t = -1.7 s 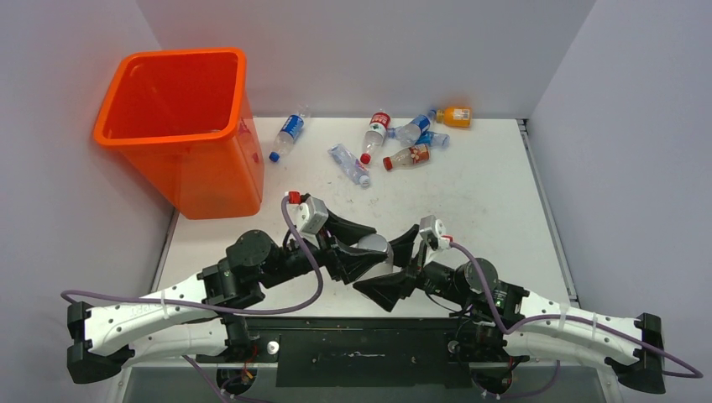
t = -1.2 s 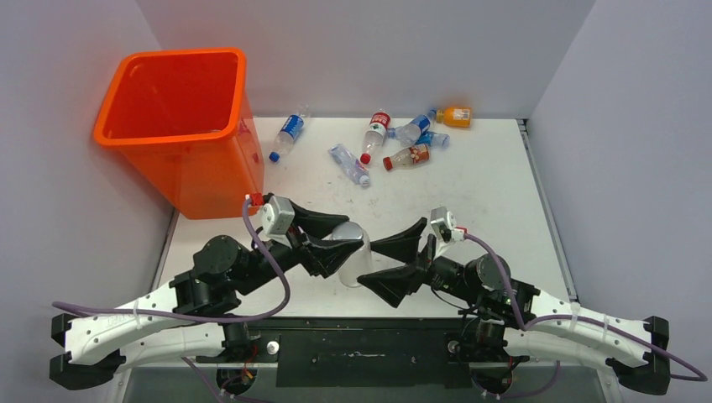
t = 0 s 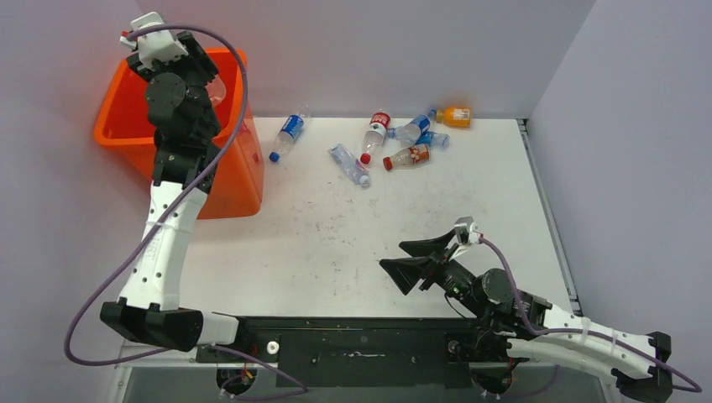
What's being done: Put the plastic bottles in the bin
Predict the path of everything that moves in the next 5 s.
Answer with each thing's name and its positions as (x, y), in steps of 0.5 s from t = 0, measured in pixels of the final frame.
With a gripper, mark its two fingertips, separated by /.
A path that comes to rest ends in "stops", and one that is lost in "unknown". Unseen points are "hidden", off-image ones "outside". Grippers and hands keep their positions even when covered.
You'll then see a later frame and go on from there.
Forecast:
clear jar with silver lid: (210, 88) hidden hidden (209, 108) stops
orange juice bottle: (454, 117) (454, 117) (454, 117) (454, 117) (454, 117) (454, 117) (454, 117) (454, 117) (451, 116) (442, 115) (437, 117)
robot's left gripper: (161, 49)/(185, 38) (161, 71)/(191, 52) (231, 74)/(280, 73) (291, 191)/(323, 209) (287, 204)/(319, 220) (281, 200)/(314, 215) stops
robot's right gripper: (380, 260)/(398, 243) (414, 249)/(431, 241) (397, 245)/(424, 238) (399, 195)/(429, 200) (441, 181)/(459, 200) (450, 153)/(463, 173) (458, 126)/(470, 145) (467, 117)/(474, 138) (463, 104)/(470, 125) (453, 113)/(456, 124) (444, 126)/(453, 144)

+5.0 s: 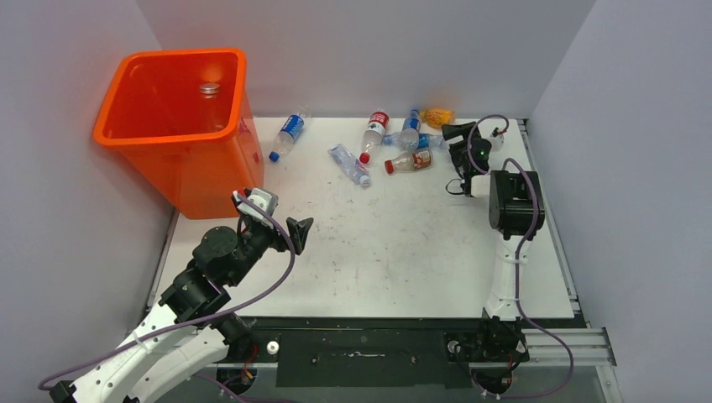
Pepsi bottle with blue cap: (411, 130) (410, 131) (408, 130) (410, 122) (415, 112) (411, 120) (394, 160) (376, 200) (362, 228) (358, 237) (366, 244)
red-label water bottle: (374, 136) (374, 136) (374, 136) (367, 136) (357, 136) (352, 136) stops
robot's left gripper: (278, 201)/(312, 218) (279, 202)/(313, 219) (280, 202)/(314, 219) (280, 202)/(313, 220) (279, 202)/(313, 220) (270, 199)/(306, 212) (324, 191)/(339, 211) (369, 197)/(378, 226) (367, 196)/(381, 224) (376, 217)/(382, 233) (383, 230)/(387, 249)
robot's right gripper: (445, 126)/(453, 144) (416, 116)/(436, 131) (397, 111)/(423, 120) (390, 136)/(417, 141) (396, 141)/(413, 144) (394, 146)/(411, 143) (399, 231)/(408, 215) (391, 249)/(396, 231) (368, 277)/(373, 255) (353, 285)/(365, 252) (339, 283)/(344, 268)

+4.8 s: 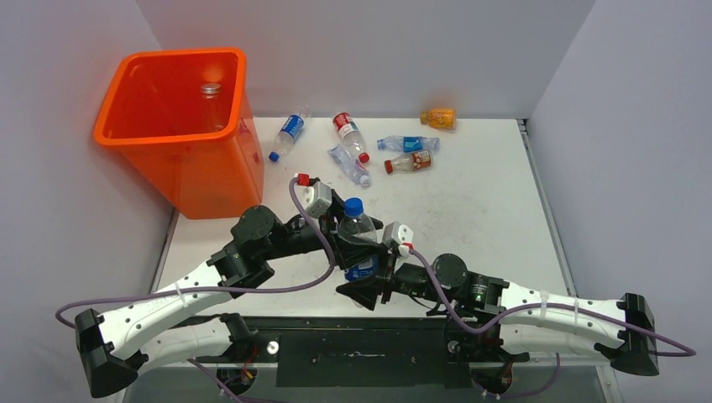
Pepsi bottle with blue cap: (359, 245) (381, 242) (396, 240) (384, 243) (378, 245) (361, 228) (294, 171) (214, 106) (189, 89) hidden hidden
robot's left gripper: (383, 228)/(387, 246) (354, 212)/(367, 247) (343, 182)/(364, 211) (375, 192)/(394, 220) (387, 207)/(391, 212) (354, 181)/(362, 190) (273, 134)/(286, 142) (124, 25)/(147, 22) (176, 33)/(191, 31) (176, 41)/(230, 33) (285, 154)/(321, 174)
robot's right gripper: (338, 284)/(344, 265) (356, 274)/(363, 259) (361, 268)/(369, 254) (356, 271)/(364, 257) (352, 273)/(361, 258) (342, 267)/(361, 236) (372, 258)/(392, 229) (375, 248)/(402, 228) (378, 252)/(404, 237) (389, 242)/(420, 231) (417, 185)/(448, 192)

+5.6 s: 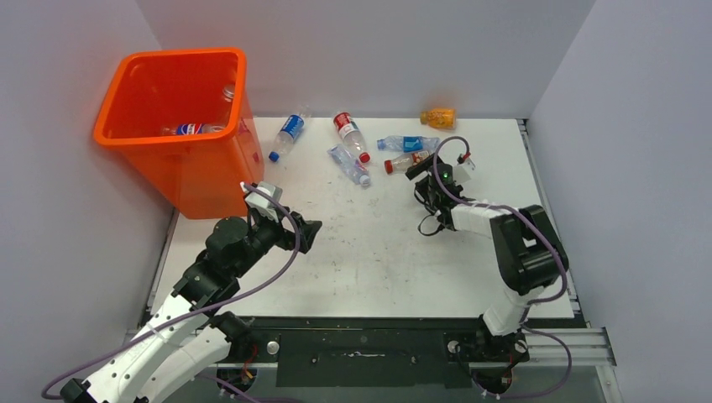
short bottle with wide red cap: (409, 161) (409, 161) (408, 160) (407, 170) (398, 187) (386, 219) (383, 231) (377, 237) (376, 238) (374, 233) (355, 224)
robot's left gripper: (289, 208)/(320, 221) (289, 208)/(320, 221) (288, 207)/(319, 220) (288, 207)/(319, 220) (285, 205)/(316, 218) (309, 216)/(328, 234) (347, 243)/(356, 263) (362, 248)/(371, 267) (368, 255)/(376, 276) (368, 258)/(374, 268) (335, 232)/(341, 248)
robot's right gripper: (411, 169)/(428, 189) (410, 155)/(421, 177) (413, 148)/(420, 167) (413, 159)/(417, 171) (407, 177)/(415, 186) (393, 214)/(400, 209) (388, 229)/(391, 221) (383, 237)/(385, 228) (382, 240)/(385, 230) (381, 243)/(388, 225) (431, 231)/(448, 207)

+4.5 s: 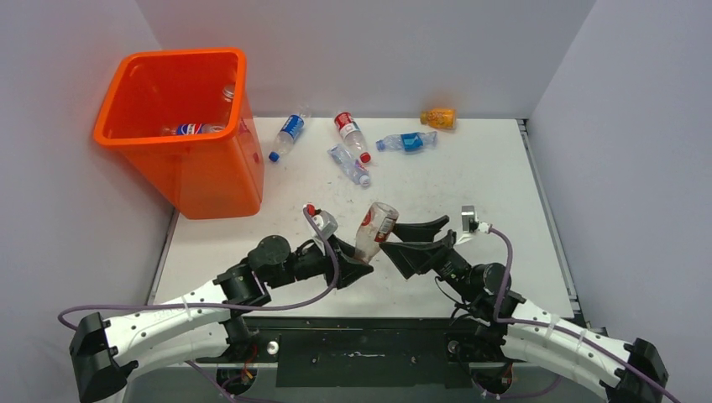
short bottle with wide red cap: (374, 233) (355, 226) (351, 269) (350, 266) (350, 262) (355, 258) (379, 237) (382, 235) (380, 235) (328, 193) (226, 109)
robot's left gripper: (366, 256)/(372, 266) (333, 234)/(339, 251) (330, 247)/(325, 259) (330, 240)/(325, 248) (333, 237)/(328, 245) (333, 237)/(328, 246) (313, 208)/(338, 248) (344, 197)/(370, 216) (375, 205)/(390, 216) (354, 182)/(365, 190) (189, 52)/(212, 50)
robot's right gripper: (381, 242)/(390, 224) (431, 231)/(448, 208) (390, 248)/(412, 226) (373, 267)/(391, 240) (347, 288)/(361, 258) (349, 282)/(359, 264) (373, 262)/(384, 243) (368, 254)/(380, 237) (364, 255)/(376, 237) (363, 255)/(385, 229) (381, 242)/(408, 224)

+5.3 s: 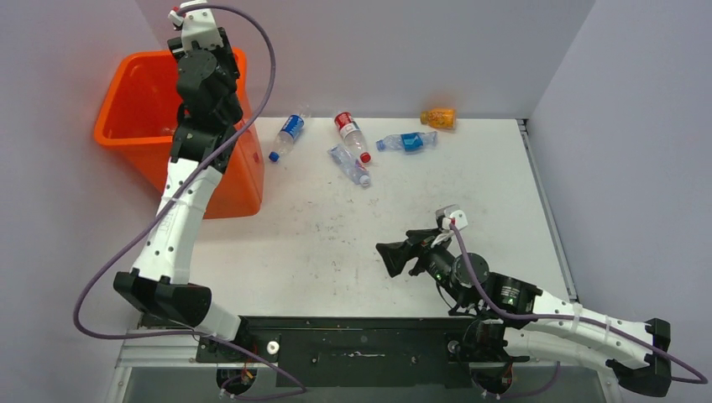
crushed clear bottle: (349, 165) (349, 165) (349, 165) (349, 165) (349, 165) (349, 165) (350, 165) (340, 193) (340, 223) (352, 250) (347, 254)
robot's left gripper: (193, 50)/(211, 45) (148, 56)/(190, 36) (260, 67)/(311, 74) (290, 215)/(322, 230) (284, 222)/(315, 235) (281, 221)/(313, 233) (279, 220)/(311, 232) (274, 219)/(307, 230) (294, 214)/(321, 242) (327, 230)/(332, 272) (336, 224)/(338, 261)
robot's right gripper: (378, 244)/(406, 231) (381, 248)/(411, 236) (376, 245)/(407, 235) (377, 201)/(407, 202) (357, 192)/(385, 192) (351, 183)/(375, 181) (358, 184)/(368, 184) (352, 211)/(362, 208) (364, 246)/(374, 241) (375, 267)/(385, 261) (367, 272)/(376, 265)

